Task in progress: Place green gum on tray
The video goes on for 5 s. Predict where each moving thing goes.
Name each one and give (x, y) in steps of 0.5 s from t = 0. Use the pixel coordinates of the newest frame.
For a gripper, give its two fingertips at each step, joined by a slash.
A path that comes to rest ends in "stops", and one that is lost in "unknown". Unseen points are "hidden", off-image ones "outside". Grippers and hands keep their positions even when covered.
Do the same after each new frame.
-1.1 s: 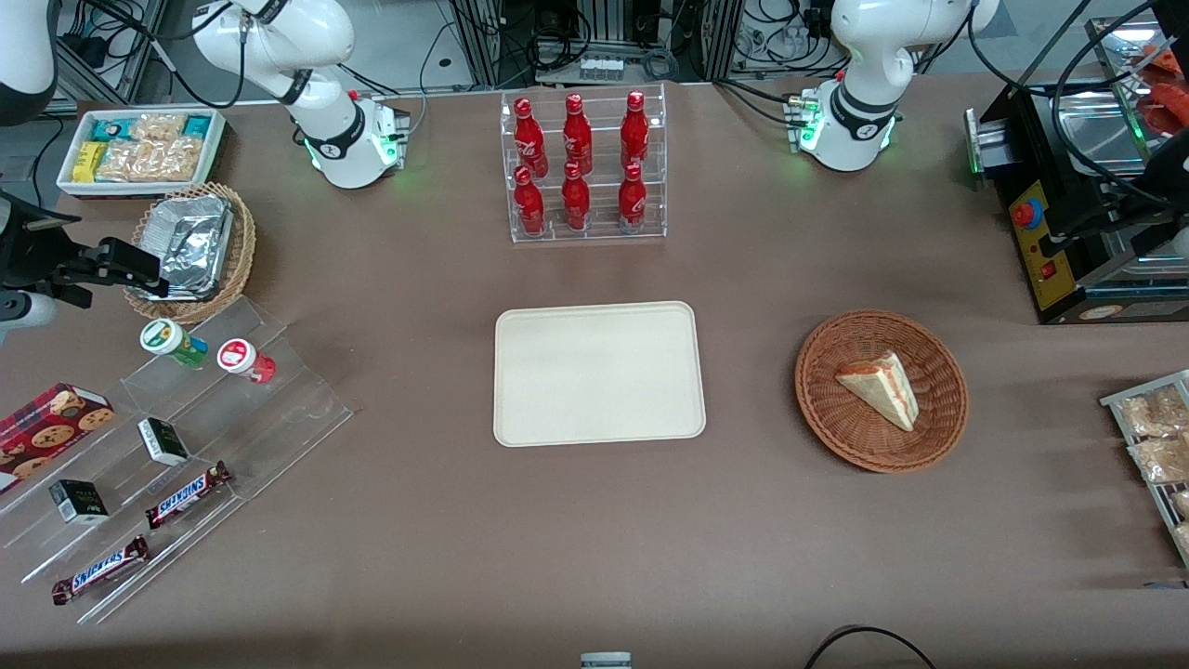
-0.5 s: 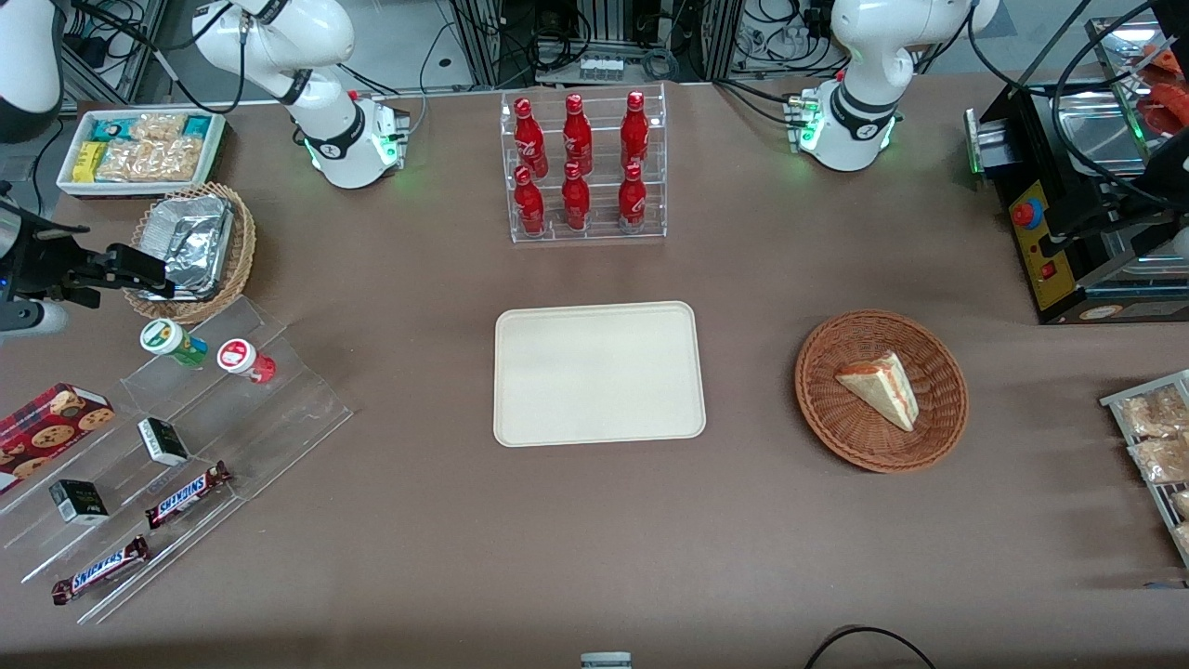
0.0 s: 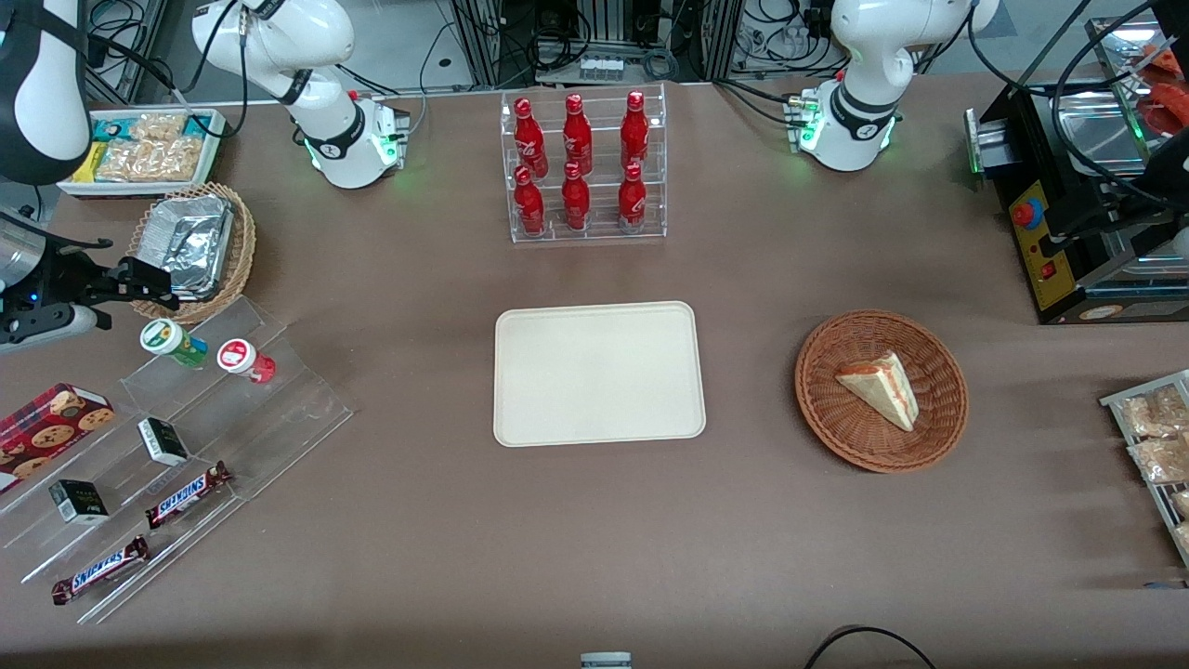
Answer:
green gum canister: (173, 342) (173, 342) (173, 342) (173, 342) (171, 340) (166, 332) (162, 325) (275, 313) (386, 295) hidden (593, 349)
gripper: (114, 323)/(176, 306) (118, 346)/(176, 320) (123, 352)/(180, 325) (132, 350)/(187, 325) (143, 352)/(186, 332) (137, 354)/(172, 337) (137, 335)/(175, 314) (245, 319)/(283, 303) (387, 295)/(425, 287) (514, 327)/(550, 327) (578, 348)/(609, 349)

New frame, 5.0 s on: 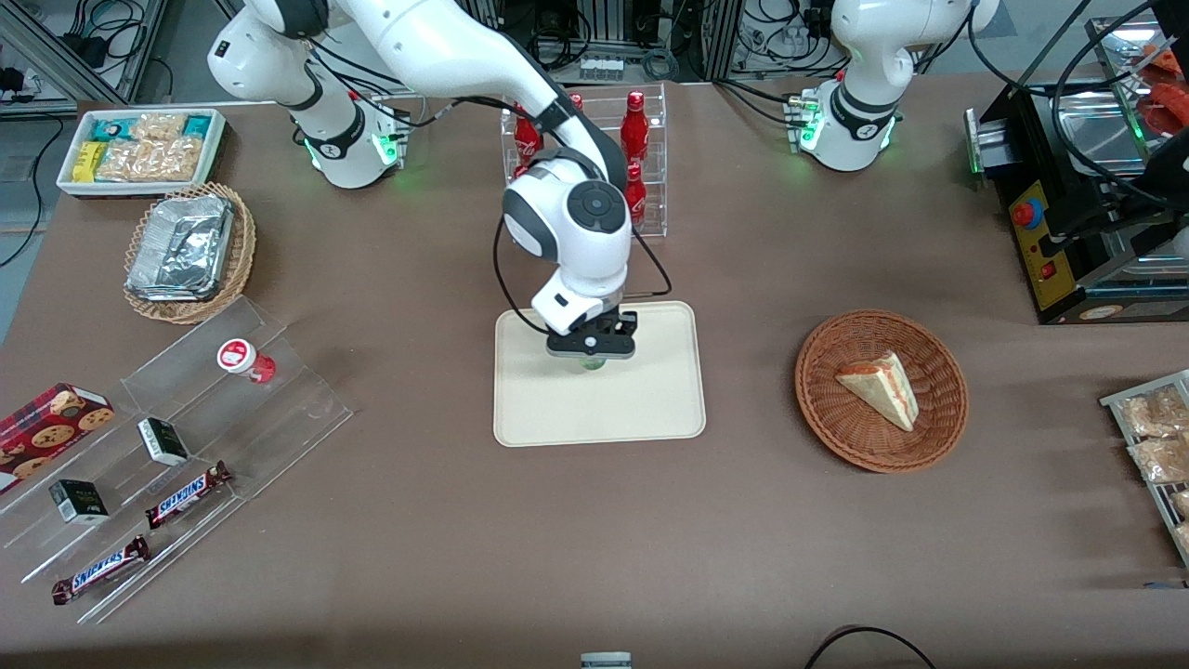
gripper: (577, 347)/(609, 349) (582, 356)/(613, 357) (590, 353)/(620, 355) (586, 355)/(617, 357) (571, 364)/(621, 368) (505, 347)/(562, 353) (357, 302)/(422, 307) (190, 280)/(258, 278) (105, 265)/(172, 266) (99, 255)/(166, 256) (106, 265)/(174, 266)

